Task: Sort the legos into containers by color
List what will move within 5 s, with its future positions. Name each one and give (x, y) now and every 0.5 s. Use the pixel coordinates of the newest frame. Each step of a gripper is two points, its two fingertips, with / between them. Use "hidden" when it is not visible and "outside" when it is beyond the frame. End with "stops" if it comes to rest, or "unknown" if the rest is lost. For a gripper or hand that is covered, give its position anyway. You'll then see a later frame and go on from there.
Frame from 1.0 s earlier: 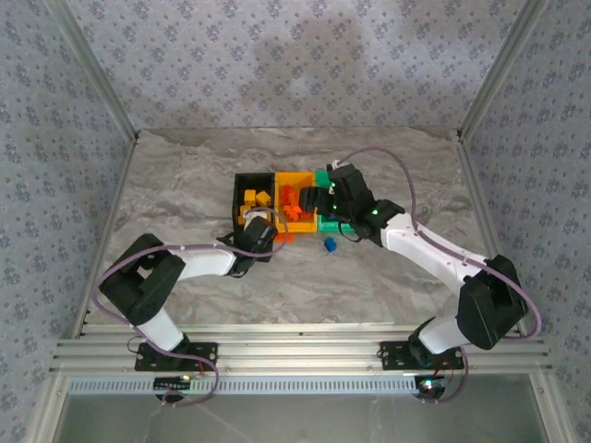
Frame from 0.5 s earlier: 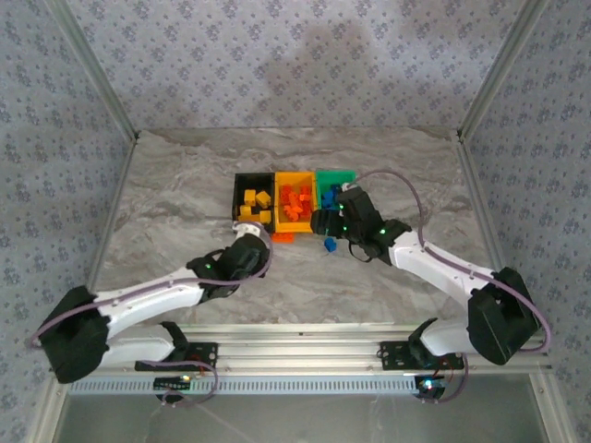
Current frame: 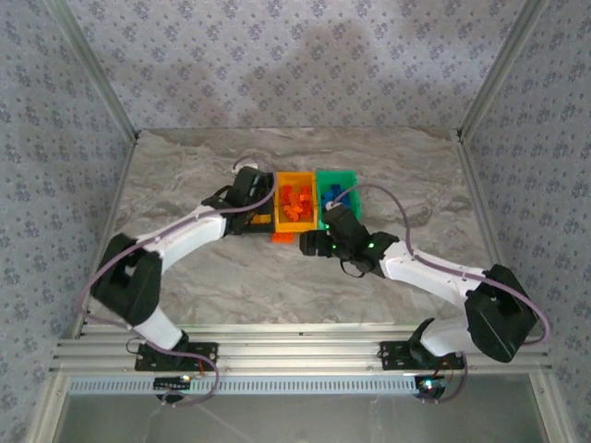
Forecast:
red-orange lego brick: (283, 237) hidden hidden hidden hidden (287, 192) stops
robot's left gripper: (252, 198)/(265, 197) (246, 191)/(276, 185) (221, 216)/(253, 210) (212, 228)/(243, 221) (211, 237)/(242, 230) (212, 254)/(242, 247) (212, 256)/(242, 248) (212, 257)/(241, 249) (212, 262)/(241, 253) stops
robot's right gripper: (305, 240)/(330, 239) (291, 255)/(318, 251) (273, 246)/(301, 242) (274, 238)/(296, 236) (289, 251)/(306, 250) (294, 226)/(312, 226) (285, 192)/(312, 193) (319, 241)/(346, 242) (324, 246)/(340, 245) (321, 243)/(328, 242) (329, 199)/(336, 199)

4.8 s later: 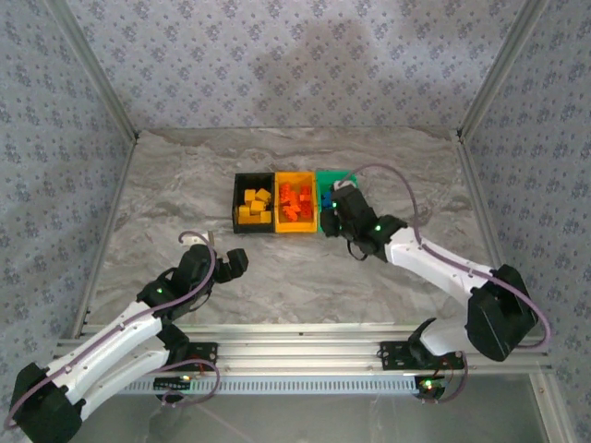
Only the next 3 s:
robot's left gripper: (211, 262)/(241, 254) (210, 263)/(239, 254) (189, 231)/(222, 219) (148, 218)/(181, 209) (159, 219)/(190, 213) stops
robot's right gripper: (326, 217)/(333, 217) (321, 191)/(342, 193) (328, 199)/(361, 201) (355, 208)/(387, 217) (375, 207)/(407, 219) (411, 207)/(445, 216) (398, 216)/(430, 220)

